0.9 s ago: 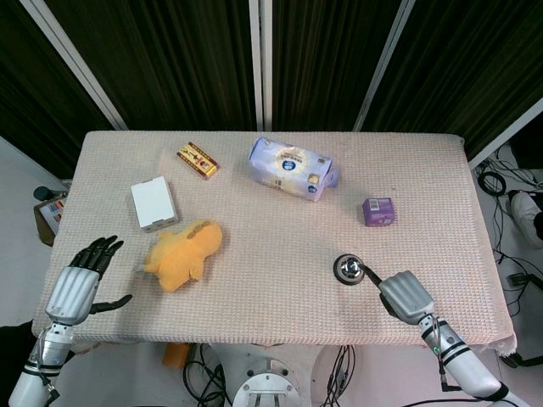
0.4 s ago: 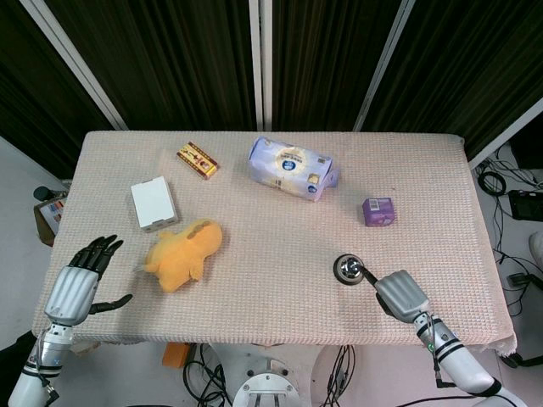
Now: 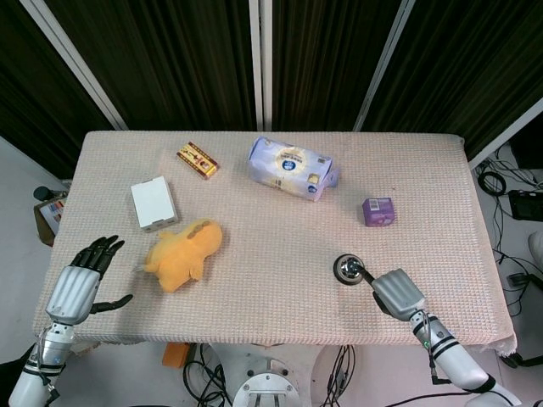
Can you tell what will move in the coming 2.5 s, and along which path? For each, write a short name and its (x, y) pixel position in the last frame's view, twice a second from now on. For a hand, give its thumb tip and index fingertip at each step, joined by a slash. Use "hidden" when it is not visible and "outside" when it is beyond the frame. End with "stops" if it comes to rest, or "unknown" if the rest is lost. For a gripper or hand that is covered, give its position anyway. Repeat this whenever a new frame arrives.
right robot hand: (374, 293)/(356, 267) (374, 291)/(356, 265) (374, 294)/(352, 265) (374, 294)/(352, 265) (373, 295)/(353, 265) (392, 289)/(377, 253)

